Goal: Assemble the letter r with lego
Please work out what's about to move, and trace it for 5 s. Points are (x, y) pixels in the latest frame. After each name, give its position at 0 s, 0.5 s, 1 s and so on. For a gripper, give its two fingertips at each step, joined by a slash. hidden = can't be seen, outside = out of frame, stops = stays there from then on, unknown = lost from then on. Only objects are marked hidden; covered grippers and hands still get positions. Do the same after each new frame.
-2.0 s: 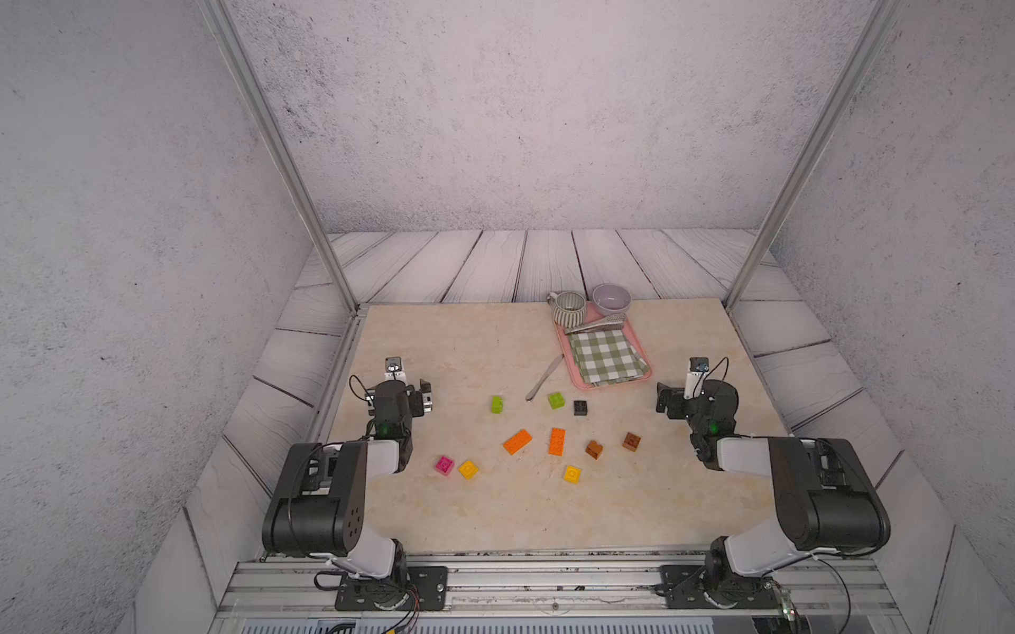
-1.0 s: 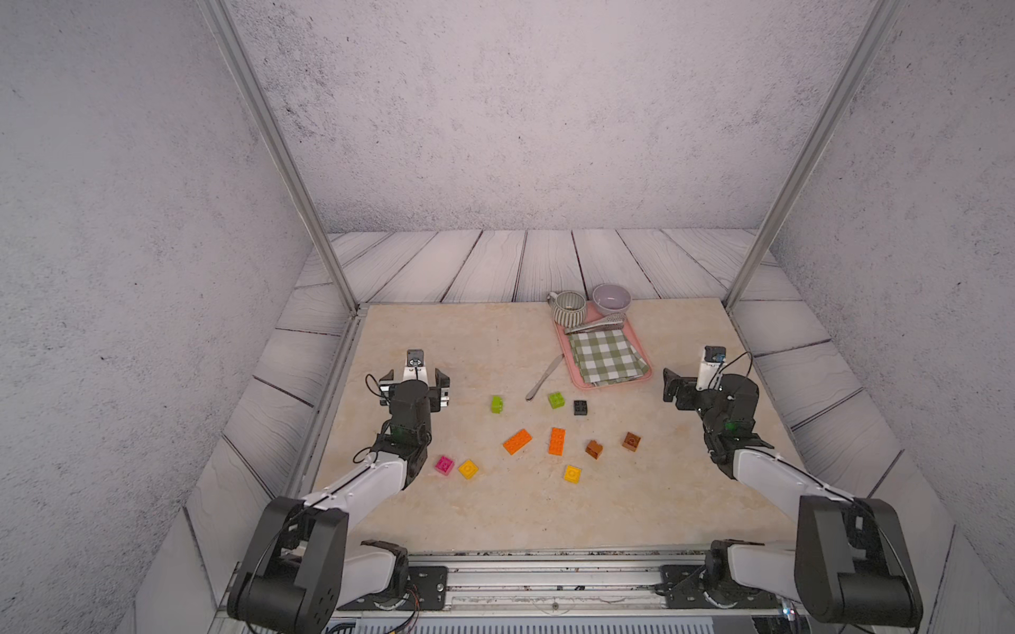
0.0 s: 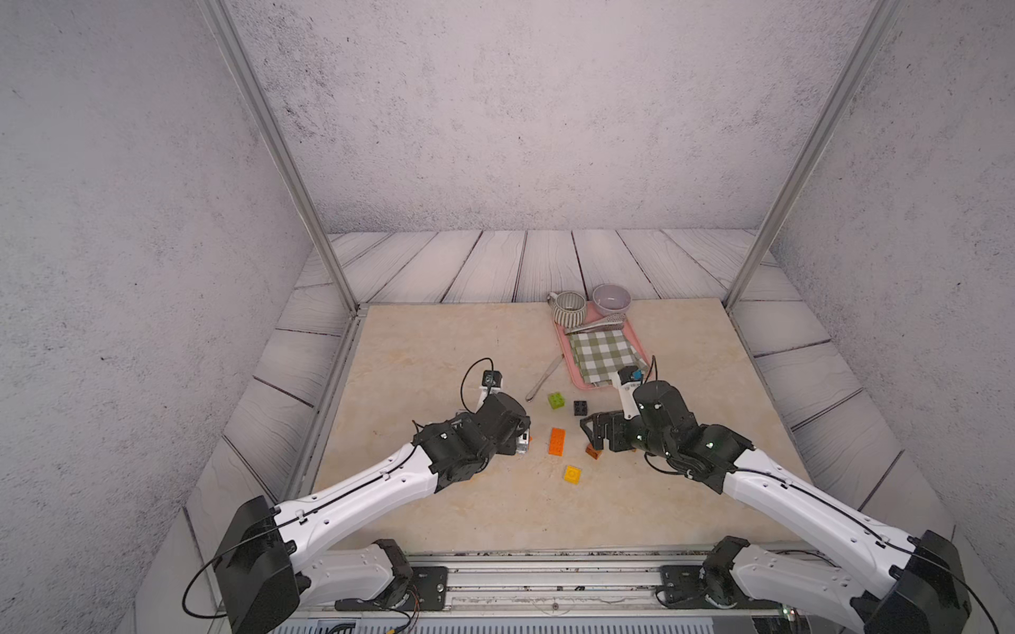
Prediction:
robot's left gripper: (478, 419)/(522, 423) (524, 454)/(563, 467) (582, 454)/(610, 476) (581, 445)/(605, 462) (585, 450)/(601, 463) (587, 450)/(600, 460) (583, 435)/(595, 445) (567, 433)/(575, 451) stops
robot's right gripper: (583, 422)/(619, 417) (618, 429)/(652, 435) (637, 425)/(664, 442) (635, 430)/(661, 446) (636, 431)/(661, 448) (636, 432)/(661, 448) (637, 416)/(666, 433) (591, 406)/(613, 408) (572, 427)/(592, 426) (568, 438)/(584, 436) (570, 438)/(579, 437)

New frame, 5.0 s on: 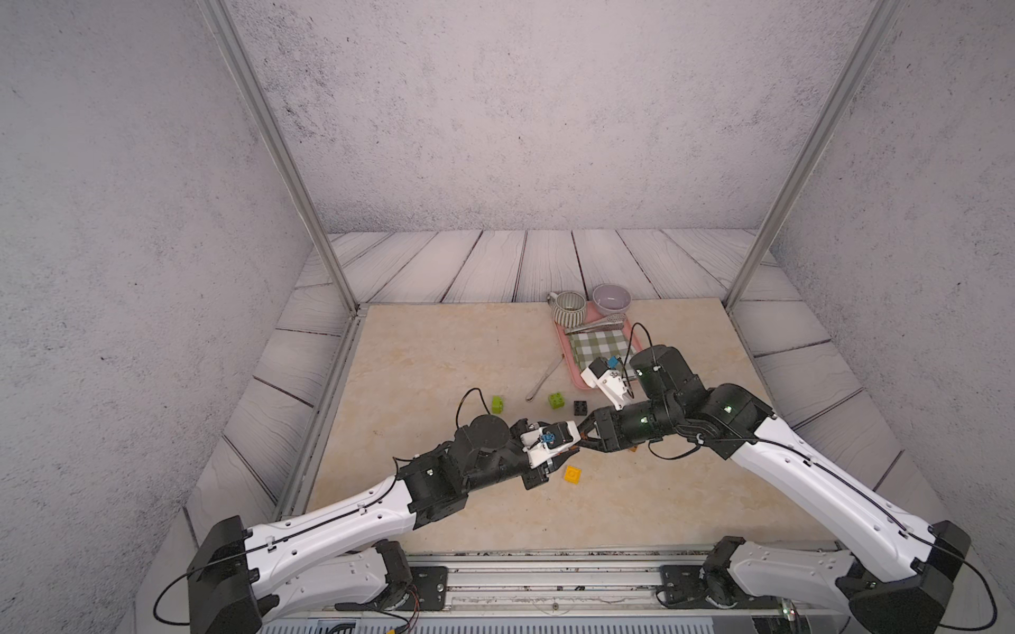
brown square lego brick: (580, 441) hidden hidden (593, 456) stops
brown square lego brick: (631, 441) hidden (631, 441) (631, 441) hidden hidden hidden hidden (564, 381) (559, 406) (561, 399)
robot's left gripper: (570, 431)/(577, 449) (505, 415)/(544, 428) (492, 435)/(530, 436) (495, 436)/(533, 440) (594, 427)/(628, 445) (620, 436)/(648, 454) (624, 438)/(641, 451) (619, 431)/(631, 440) (559, 391)/(569, 405) (557, 394)/(565, 413) (561, 384)/(569, 403)
robot's right gripper: (570, 438)/(579, 437) (605, 448)/(618, 445) (590, 457)/(602, 453) (577, 451)/(608, 446) (670, 429)/(689, 454) (687, 439)/(700, 463) (687, 440)/(698, 461) (681, 431)/(696, 456) (610, 376)/(620, 389) (571, 390)/(575, 398) (564, 390)/(564, 399)

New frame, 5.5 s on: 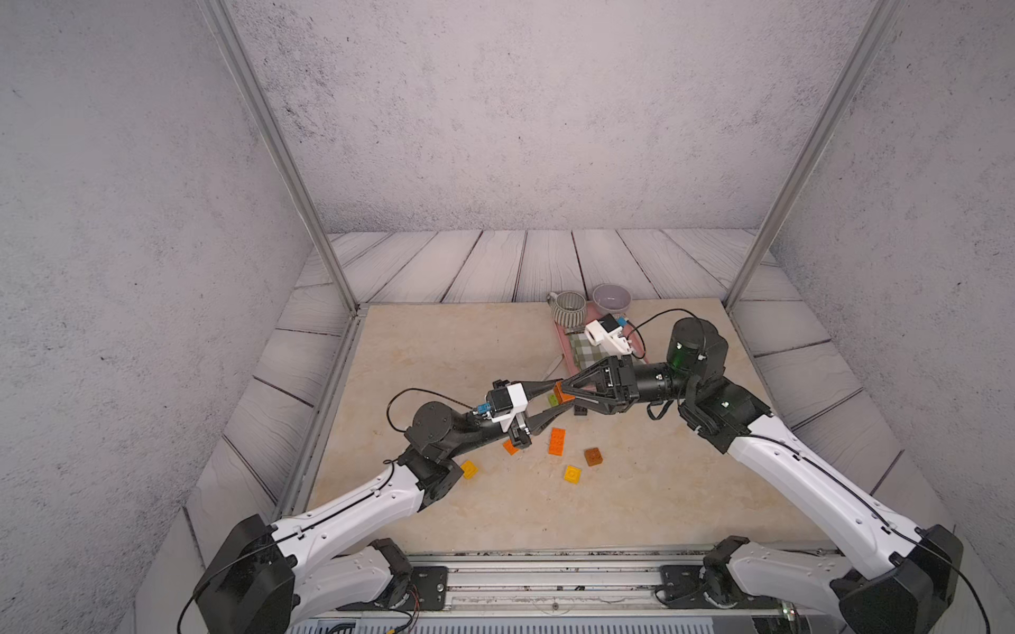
robot's left gripper: (563, 381)/(571, 399) (549, 361)/(575, 408) (493, 419)/(532, 422) (504, 469)/(541, 464) (518, 467)/(553, 460) (519, 467)/(553, 461) (520, 467)/(554, 461) (520, 467)/(553, 461) (520, 467)/(552, 461) (513, 464)/(548, 457) (480, 449)/(515, 442)
robot's right gripper: (562, 388)/(560, 396) (563, 388)/(565, 393) (614, 446)/(628, 442) (595, 454)/(609, 450) (592, 458)/(605, 454) (588, 455)/(601, 450) (587, 456)/(601, 452) (587, 458)/(600, 453) (588, 463)/(601, 458) (580, 461)/(593, 457) (588, 451)/(601, 444)

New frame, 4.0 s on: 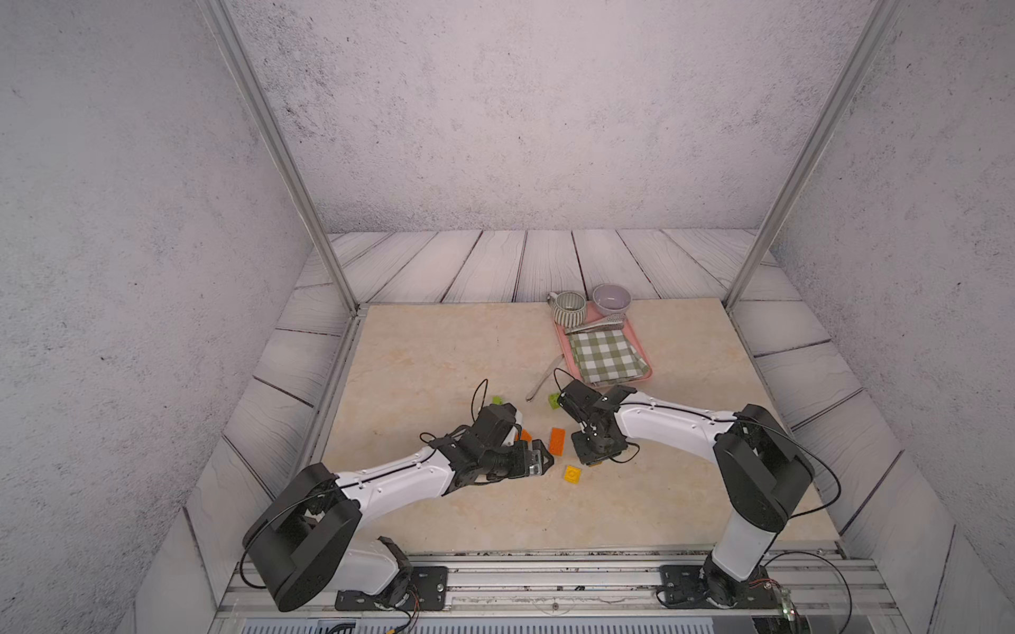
robot's left gripper: (520, 467)/(552, 461) (513, 464)/(548, 457) (480, 449)/(515, 442) (463, 451)/(493, 442) (480, 443)/(508, 436) (513, 422)/(537, 415) (527, 425)/(549, 418) (531, 426)/(552, 419) (531, 426)/(552, 419) (529, 424)/(550, 418) (519, 422)/(541, 417)
robot's right gripper: (588, 463)/(601, 458) (580, 461)/(593, 457) (588, 451)/(601, 444) (575, 442)/(587, 435) (570, 405)/(583, 400) (582, 397)/(596, 397) (578, 400)/(591, 401) (577, 399)/(590, 400) (574, 404)/(587, 404) stops

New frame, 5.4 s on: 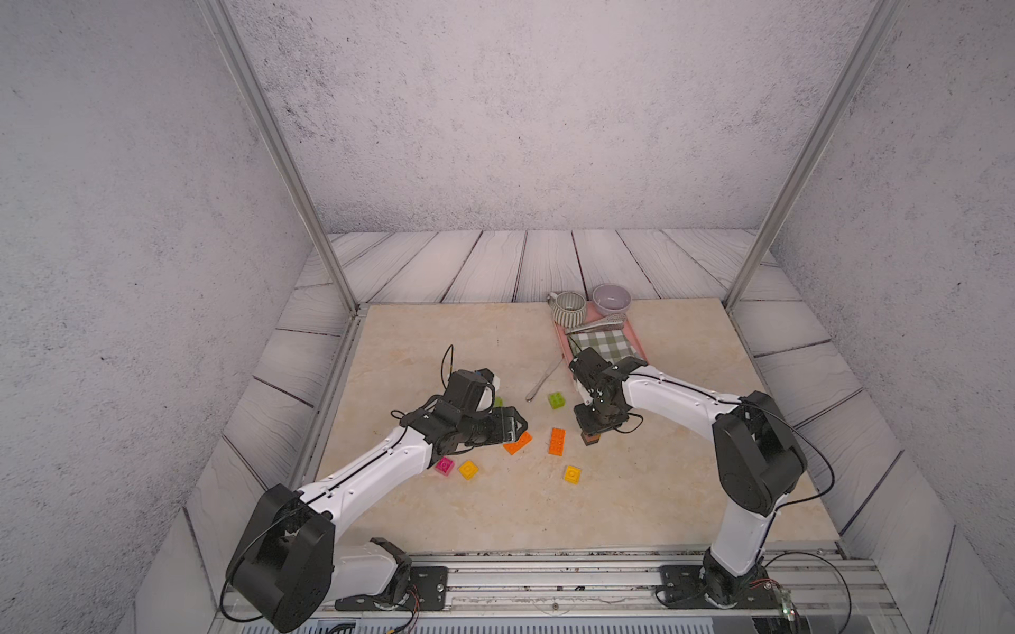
yellow square lego brick: (573, 474) (573, 474) (573, 474) (573, 474) (573, 474) (573, 474) (571, 478) hidden hidden (569, 405) (559, 398)
robot's left gripper: (502, 430)/(526, 426) (492, 443)/(518, 440) (491, 439)/(513, 432) (489, 430)/(510, 422) (488, 431)/(509, 423) (490, 430)/(510, 422) (490, 431)/(510, 423) (491, 431)/(511, 423) (489, 426)/(511, 419) (521, 378)/(542, 410) (547, 377)/(558, 433)
robot's right gripper: (585, 432)/(597, 428) (575, 427)/(610, 416) (554, 428)/(579, 428) (542, 437)/(567, 439) (542, 443)/(565, 444) (552, 460)/(582, 460) (549, 471)/(574, 469) (557, 489)/(576, 483) (559, 476)/(572, 471) (558, 402)/(569, 403) (551, 401)/(559, 405)

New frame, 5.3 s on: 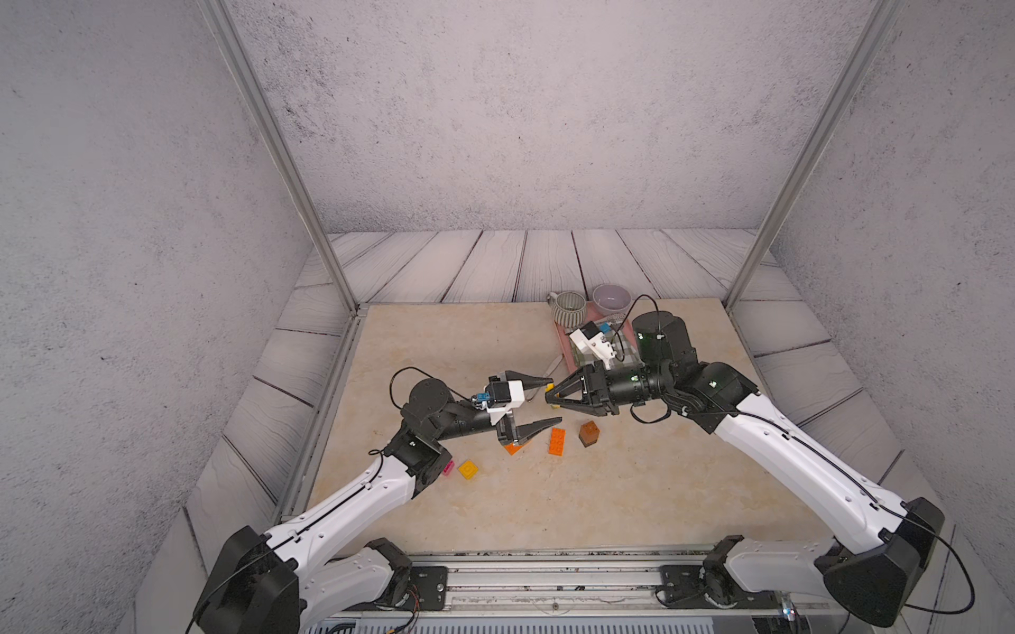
yellow square lego brick: (552, 395) (550, 395) (545, 431) (543, 513) (531, 541) (528, 542) hidden hidden hidden hidden (544, 493)
robot's left gripper: (552, 380)/(561, 417) (553, 384)/(558, 402) (519, 356)/(553, 388) (496, 389)/(533, 410) (477, 418)/(516, 420) (451, 426)/(482, 413) (424, 422)/(446, 401) (423, 422)/(445, 400) (424, 424)/(446, 402) (449, 435)/(483, 420) (480, 453)/(512, 440)
robot's right gripper: (547, 397)/(552, 402) (545, 397)/(550, 401) (571, 392)/(602, 399) (587, 410)/(620, 411) (566, 488)/(591, 474) (532, 526)/(552, 505) (518, 549)/(533, 521) (523, 550)/(534, 528) (525, 533)/(535, 519) (531, 472)/(552, 462) (541, 432)/(563, 431)

